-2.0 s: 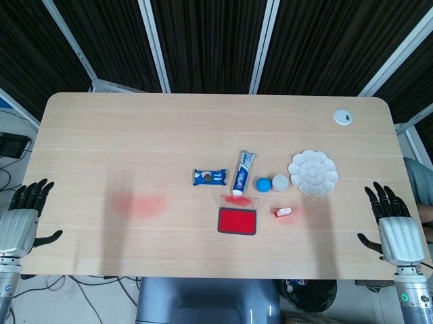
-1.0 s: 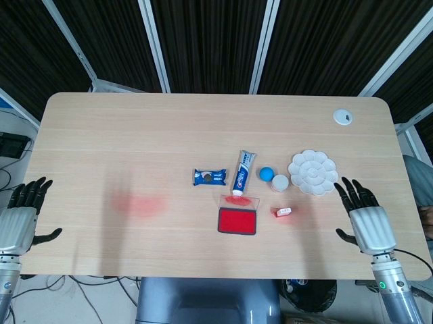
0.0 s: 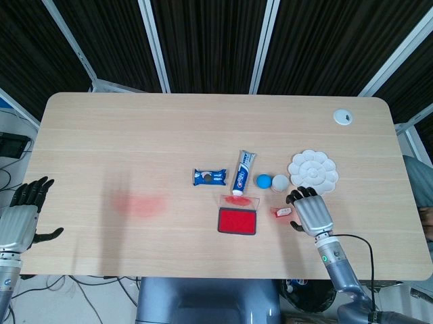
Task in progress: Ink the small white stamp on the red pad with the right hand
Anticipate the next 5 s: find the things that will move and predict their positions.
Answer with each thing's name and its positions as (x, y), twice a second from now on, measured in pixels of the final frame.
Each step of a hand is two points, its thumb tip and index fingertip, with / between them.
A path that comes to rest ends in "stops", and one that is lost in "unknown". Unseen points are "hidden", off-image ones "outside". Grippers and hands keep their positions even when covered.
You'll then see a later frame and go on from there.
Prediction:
small white stamp: (283, 213) (283, 213) (283, 213) (283, 213) (283, 213) (284, 212) (282, 217) (268, 225) (243, 228) (237, 221) (237, 221)
right robot hand: (292, 222)/(287, 202) (286, 219)/(283, 202) (283, 217)/(280, 204) (281, 217)/(279, 206) (282, 216)/(280, 207) (283, 215)/(281, 207) (281, 220)/(279, 212) (267, 229)/(265, 220) (242, 232)/(240, 224) (235, 225)/(233, 216) (235, 225)/(234, 216)

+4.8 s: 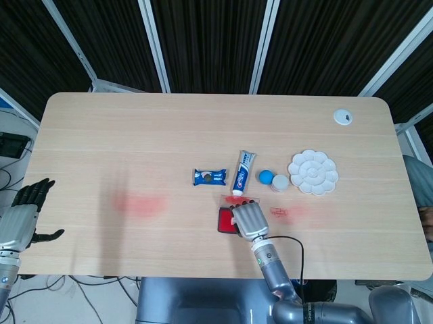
small white stamp: (237, 221) (237, 220) (237, 219) (237, 220) (237, 222) (249, 217) (271, 211) (286, 209) (286, 211) (285, 213) (284, 214)
right robot hand: (235, 225)/(234, 216) (235, 224)/(234, 216) (235, 223)/(233, 215) (234, 224)/(233, 216) (235, 226)/(233, 217) (247, 221)/(245, 212) (270, 215)/(269, 206) (285, 214)/(284, 205) (284, 215)/(284, 206) stops

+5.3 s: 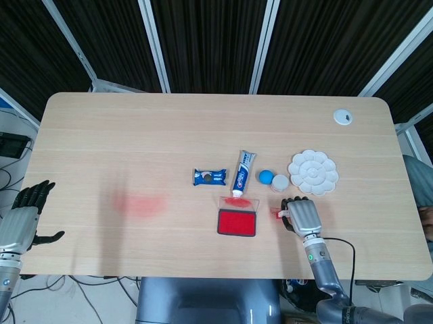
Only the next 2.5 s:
right robot hand: (283, 217)/(283, 209) (285, 217)/(284, 209) (286, 218)/(285, 210) (286, 218)/(285, 210) (287, 219)/(284, 206) (287, 222)/(282, 194)

